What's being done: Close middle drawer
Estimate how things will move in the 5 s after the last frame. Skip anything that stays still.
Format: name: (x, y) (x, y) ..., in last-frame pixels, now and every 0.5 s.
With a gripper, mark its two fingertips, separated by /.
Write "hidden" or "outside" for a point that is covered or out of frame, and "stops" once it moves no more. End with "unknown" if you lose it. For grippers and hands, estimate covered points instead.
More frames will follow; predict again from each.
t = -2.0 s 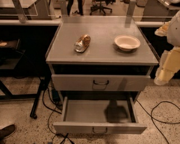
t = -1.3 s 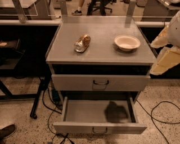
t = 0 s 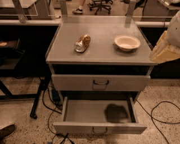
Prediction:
robot gripper: (150, 56)/(152, 60) (146, 80)/(148, 84) (143, 99)/(144, 102) (139, 114)/(140, 117) (134, 127)/(135, 130) (130, 136)/(131, 138) (126, 137)/(127, 139) (121, 135)/(123, 137) (120, 136)/(121, 138) (119, 136)/(121, 138) (117, 135)/(119, 138)

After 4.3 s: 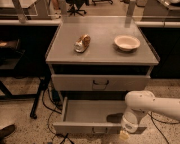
gray drawer with metal handle: (99, 115) (99, 115) (99, 115) (99, 115) (99, 114) (99, 111) (99, 110) stops
robot gripper: (120, 136)/(121, 139) (118, 136)/(119, 138) (117, 135)/(118, 137) (117, 134)/(118, 137) (118, 130)/(116, 139) (119, 125)/(113, 142) (119, 123)/(113, 143) (119, 126)/(114, 142) (117, 133)/(117, 137) (118, 130)/(119, 133) (119, 127)/(120, 130)

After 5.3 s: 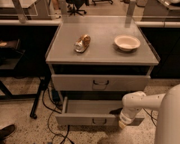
gray drawer with metal handle: (99, 109) (99, 108) (99, 107) (99, 107) (99, 105) (99, 103) stops
robot gripper: (120, 125)/(121, 127) (120, 123)/(121, 126) (119, 122)/(120, 125) (120, 121)/(119, 127) (121, 116)/(116, 131) (122, 113)/(114, 132) (121, 117)/(117, 130) (120, 121)/(120, 126) (120, 118)/(121, 121) (120, 114)/(121, 116) (120, 112)/(121, 115)

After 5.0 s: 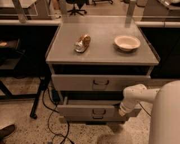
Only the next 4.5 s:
gray drawer with metal handle: (99, 103) (99, 103) (99, 103) (99, 99) stops
robot gripper: (120, 112)/(121, 115) (120, 112)/(120, 115) (121, 110)/(118, 118) (122, 105)/(115, 120) (122, 105)/(115, 120) (121, 109)/(119, 117) (120, 110)/(121, 112) (120, 109)/(121, 111) stops

